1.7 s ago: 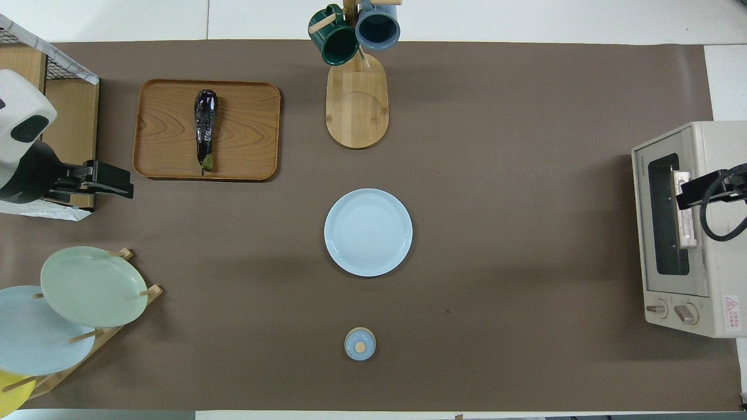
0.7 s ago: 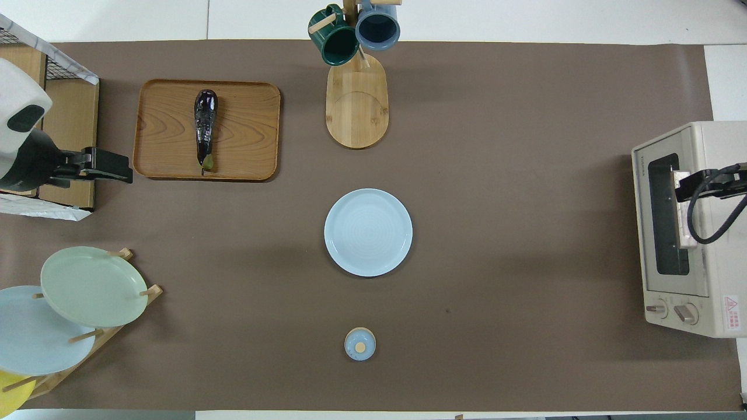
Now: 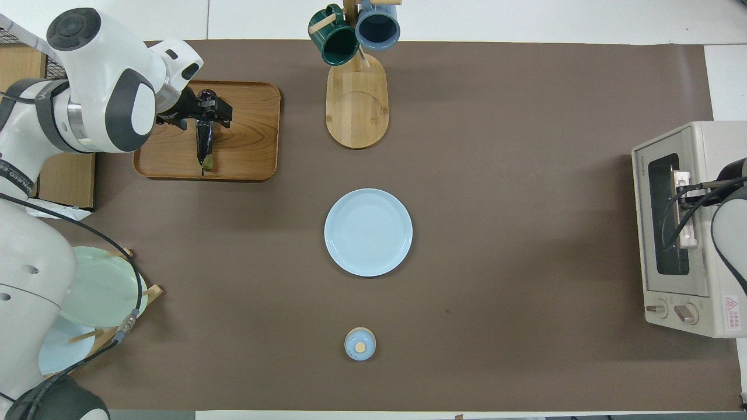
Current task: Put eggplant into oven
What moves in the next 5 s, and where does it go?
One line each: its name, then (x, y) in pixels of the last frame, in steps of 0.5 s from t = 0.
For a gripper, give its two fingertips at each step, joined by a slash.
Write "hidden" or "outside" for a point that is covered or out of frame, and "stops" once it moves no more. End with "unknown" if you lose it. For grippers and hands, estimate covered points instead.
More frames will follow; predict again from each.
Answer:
dark purple eggplant: (205, 129) (205, 129) (204, 131) (204, 132) (218, 130) (330, 196) (364, 230) stops
toaster oven door: (671, 212) (656, 213) (632, 216) (608, 218) (605, 219) (605, 219) (605, 219) (605, 219) hidden (605, 219) (605, 219)
robot's left gripper: (223, 121)/(183, 124) (220, 112)/(180, 113) (223, 118)/(186, 118) (209, 124)/(193, 124) (228, 119)/(208, 123) (353, 183)/(333, 186) (372, 216)/(354, 218) (372, 209)/(334, 212) (253, 166)/(204, 169) (141, 165)/(87, 166) (129, 195)/(71, 194)
robot's right gripper: (686, 202)/(686, 202) (664, 202)/(664, 202) (574, 206)/(574, 206) (563, 209)/(563, 209) (541, 217)/(541, 217) (571, 205)/(551, 204) (599, 217)/(552, 216) (583, 212)/(536, 216) (453, 203)/(404, 206) (339, 224)/(295, 226) (341, 234)/(312, 235)

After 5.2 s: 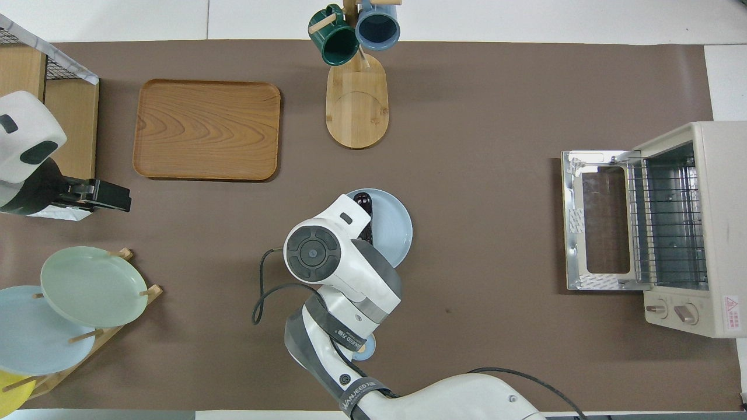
dark purple eggplant: (365, 233) (369, 236) (435, 199) hidden hidden hidden hidden hidden (656, 211) (656, 211) hidden
light blue plate: (368, 232) (372, 234) (428, 203) hidden hidden hidden (661, 207) (659, 207) (658, 207) (658, 207) hidden
toaster oven door: (605, 219) (605, 219) (605, 219) (605, 219) (605, 219) (605, 219) (605, 219) (605, 219) (605, 219) (610, 218) (668, 213)
robot's left gripper: (123, 202)/(64, 199) (118, 197)/(57, 193) (110, 191)/(49, 189) (117, 192)/(57, 189) (117, 192)/(57, 189) (116, 192)/(55, 189) (113, 198)/(52, 195) stops
robot's right gripper: (339, 239)/(318, 240) (331, 240)/(329, 240) (383, 209)/(382, 209) (529, 194)/(528, 195) (598, 215)/(597, 215) (629, 215)/(624, 217) (605, 196)/(583, 205) (546, 210)/(545, 210) (550, 217)/(550, 217) (561, 218)/(561, 218) (666, 201)/(665, 201)

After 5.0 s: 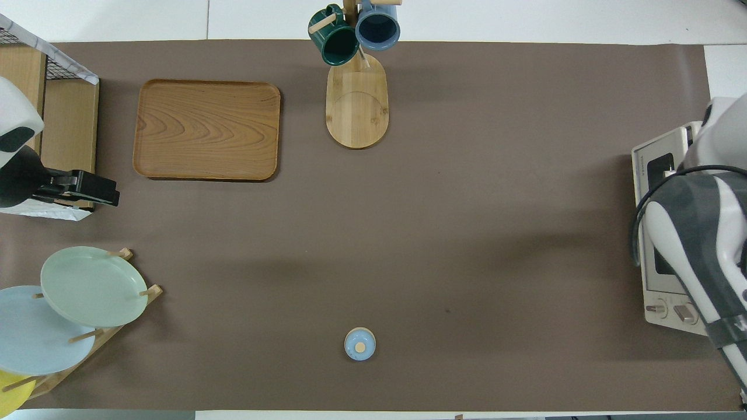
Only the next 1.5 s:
robot's right gripper: (672, 201)/(672, 201) (674, 190)/(653, 198) (715, 194)/(657, 204) (702, 192)/(644, 203)

